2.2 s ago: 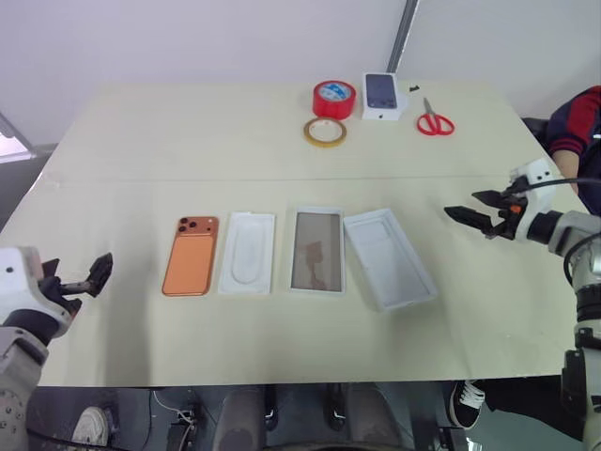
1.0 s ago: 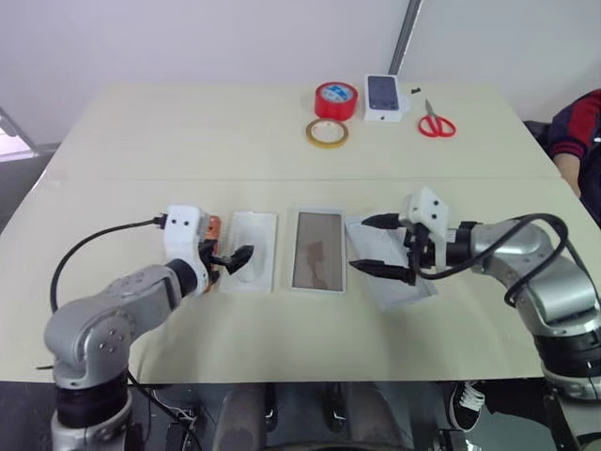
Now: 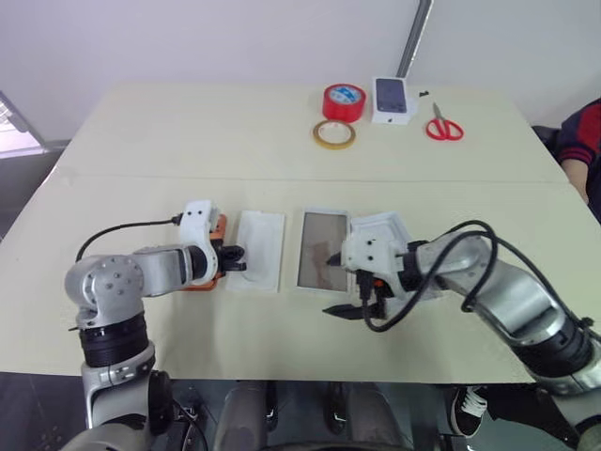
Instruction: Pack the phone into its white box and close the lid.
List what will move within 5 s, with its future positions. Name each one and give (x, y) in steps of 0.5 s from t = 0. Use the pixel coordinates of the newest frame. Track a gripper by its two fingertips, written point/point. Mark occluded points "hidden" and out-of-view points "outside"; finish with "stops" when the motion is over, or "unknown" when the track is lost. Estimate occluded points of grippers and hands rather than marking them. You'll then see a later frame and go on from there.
orange phone: (199, 252) (199, 252) (199, 252) (199, 252) (199, 252) (199, 252) (192, 253) (187, 254) stops
white moulded insert tray: (256, 250) (259, 242) (262, 232) (269, 228) (286, 246) (280, 250) (275, 249) (272, 247) (273, 245) (272, 244) (268, 241)
white box base with brown interior: (324, 250) (313, 248) (299, 247) (288, 245) (286, 246) (280, 252) (275, 251) (272, 249) stops
white box lid with orange phone picture: (394, 259) (394, 259) (394, 259) (394, 259) (394, 259) (394, 259) (390, 258) (386, 256) stops
left gripper: (245, 250)/(239, 256) (247, 242)/(243, 249) (249, 233)/(246, 240) (256, 229)/(253, 236) (277, 237)/(272, 244) (274, 205)/(269, 211) (242, 259)/(224, 246) (224, 290)/(199, 265) (221, 282)/(195, 260) (212, 280)/(185, 260) (209, 292)/(184, 265)
right gripper: (322, 310)/(326, 263) (315, 300)/(319, 259) (314, 285)/(319, 248) (316, 270)/(322, 236) (327, 254)/(334, 226) (315, 225)/(316, 221) (291, 235)/(292, 230) (279, 242)/(280, 236) (277, 255)/(278, 246) (269, 276)/(271, 263) (271, 286)/(273, 272)

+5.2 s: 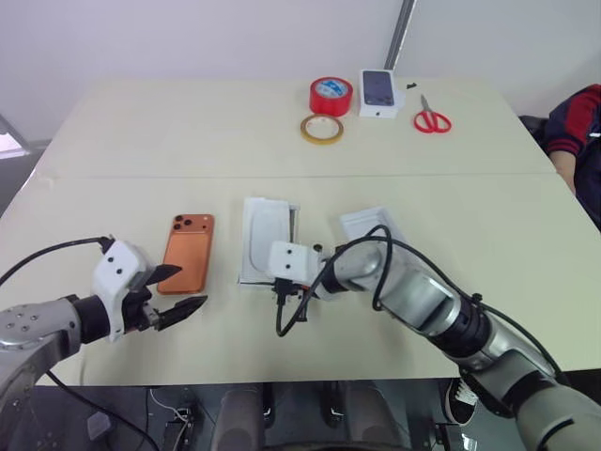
orange phone: (187, 253) (187, 253) (187, 253) (186, 253) (185, 253) (185, 253) (185, 253) (208, 254) (221, 254) stops
white moulded insert tray: (267, 240) (290, 248) (294, 250) (294, 251) (292, 253) stops
white box base with brown interior: (269, 245) (290, 252) (294, 254) (294, 254) (292, 255) stops
left gripper: (208, 297)/(183, 268) (208, 292)/(183, 263) (215, 293)/(191, 264) (223, 296)/(200, 266) (218, 290)/(194, 262) (188, 262)/(155, 250) (186, 250)/(155, 253) (218, 254)/(190, 263) (225, 255)/(203, 264) (231, 256)/(209, 265) (231, 258)/(208, 267)
right gripper: (272, 290)/(274, 276) (295, 301)/(295, 281) (293, 253)/(294, 245) (284, 266)/(285, 261) (278, 275)/(280, 270) (250, 244)/(252, 240) (226, 248)/(227, 244) (228, 259)/(229, 255) (240, 259)/(241, 255) (247, 259)/(248, 255) (248, 261)/(249, 256)

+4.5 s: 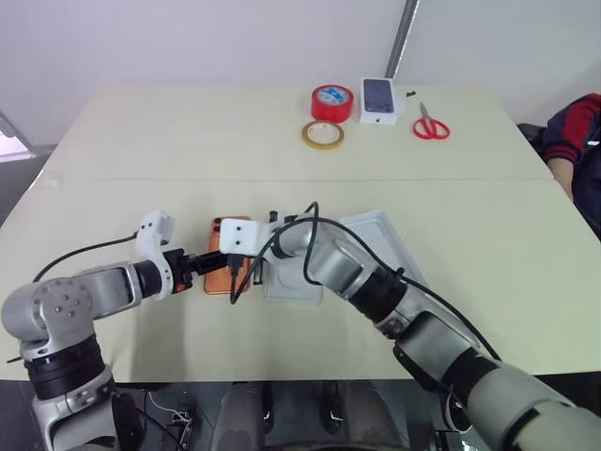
left gripper: (231, 256)/(209, 265) (231, 258)/(208, 267) (230, 260)/(207, 268) (223, 264)/(203, 272) (222, 265)/(200, 272) (224, 261)/(202, 270) (224, 256)/(203, 267) (224, 256)/(201, 266) (221, 252)/(198, 263) (223, 254)/(200, 265) (227, 261)/(211, 269)

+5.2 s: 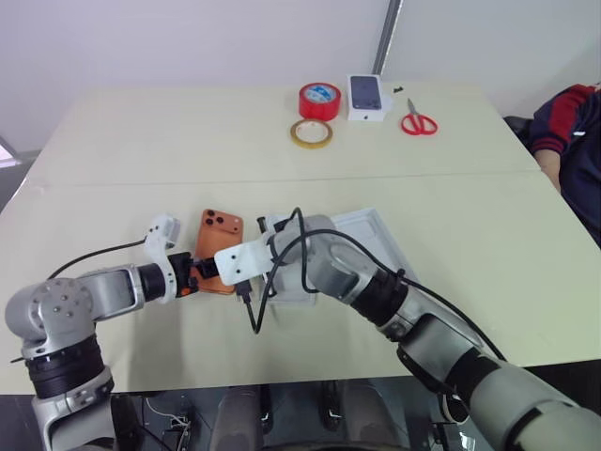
orange phone: (218, 251) (219, 249) (218, 247) (254, 234) (284, 236) (298, 251) (301, 254) (299, 255) (297, 256) (298, 257) (306, 257)
white moulded insert tray: (286, 258) (286, 258) (288, 258) (293, 260) (296, 260) (299, 259) (299, 258) (299, 258) (299, 258) (299, 258) (306, 258)
white box base with brown interior: (286, 260) (286, 260) (288, 260) (293, 261) (296, 262) (299, 260) (299, 260) (299, 260) (299, 259) (299, 259) (306, 259)
white box lid with orange phone picture: (374, 258) (374, 258) (376, 258) (381, 259) (385, 259) (387, 259) (388, 259) (388, 259) (389, 259) (391, 259) (396, 260)
left gripper: (228, 264)/(218, 270) (219, 254)/(214, 262) (219, 252)/(214, 260) (254, 240)/(249, 247) (285, 241)/(280, 248) (299, 254)/(293, 261) (305, 257)/(295, 265) (308, 259)/(292, 268) (287, 259)/(270, 266) (242, 247)/(236, 251) (271, 253)/(268, 257)
right gripper: (239, 262)/(240, 257) (239, 262)/(240, 257) (235, 244)/(236, 239) (284, 236)/(286, 232) (326, 242)/(328, 238) (339, 248)/(341, 244) (343, 248)/(345, 245) (343, 248)/(345, 244) (341, 247)/(343, 244) (338, 245)/(340, 242) (338, 256)/(340, 252)

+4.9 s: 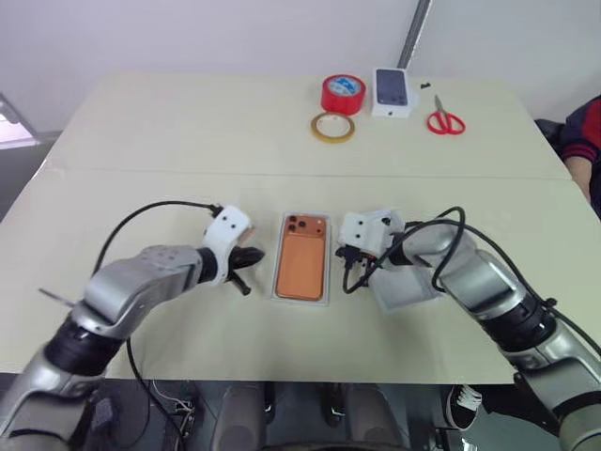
orange phone: (302, 256) (323, 260) (372, 273) (369, 273) (366, 272) stops
white moulded insert tray: (302, 257) (323, 261) (372, 274) (369, 274) (366, 273) stops
white box base with brown interior: (302, 258) (323, 262) (372, 275) (369, 275) (366, 274) stops
white box lid with orange phone picture: (394, 259) (400, 261) (443, 269) (442, 265) (440, 261) (440, 259) (431, 236) (317, 241) (321, 252) (339, 259) (340, 260)
left gripper: (265, 253)/(261, 256) (297, 255)/(294, 258) (344, 270)/(341, 272) (325, 271)/(323, 274) (307, 273)/(304, 276) (302, 276)/(299, 279) (291, 264)/(288, 267) (271, 236)/(268, 239) (304, 242)/(301, 246) (334, 250)/(331, 253) (303, 249)/(300, 252)
right gripper: (335, 255)/(337, 251) (350, 260)/(351, 256) (398, 272)/(399, 268) (403, 269)/(413, 258) (408, 265)/(427, 247) (405, 265)/(420, 258) (404, 237)/(410, 235) (300, 231)/(306, 234) (316, 226)/(324, 232) (373, 227)/(378, 231) (388, 248)/(390, 244)

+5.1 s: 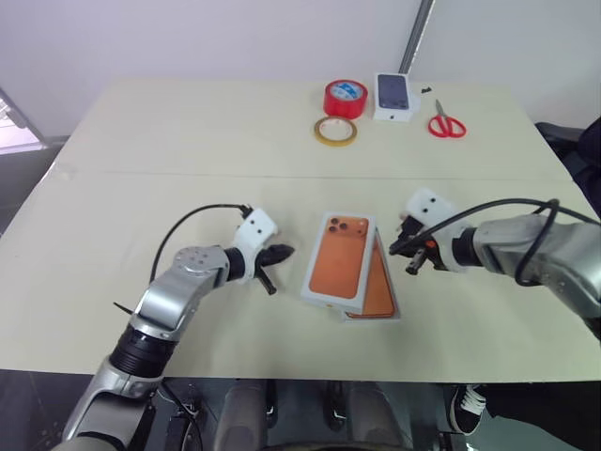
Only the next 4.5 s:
white box lid with orange phone picture: (340, 260) (351, 264) (362, 268) (368, 270) (370, 269) (368, 269) (368, 270) (368, 270) (366, 271) (363, 272)
left gripper: (294, 248)/(291, 252) (320, 263)/(317, 267) (330, 271)/(327, 273) (337, 275)/(334, 278) (337, 273)/(335, 276) (335, 273)/(332, 276) (335, 271)/(332, 274) (333, 248)/(330, 251) (341, 231)/(338, 235) (322, 213)/(319, 217)
right gripper: (389, 253)/(391, 248) (380, 269)/(380, 259) (390, 271)/(390, 262) (396, 273)/(396, 265) (397, 272)/(397, 263) (394, 273)/(394, 265) (393, 275)/(393, 267) (401, 263)/(402, 257) (393, 278)/(395, 274) (389, 261)/(391, 258)

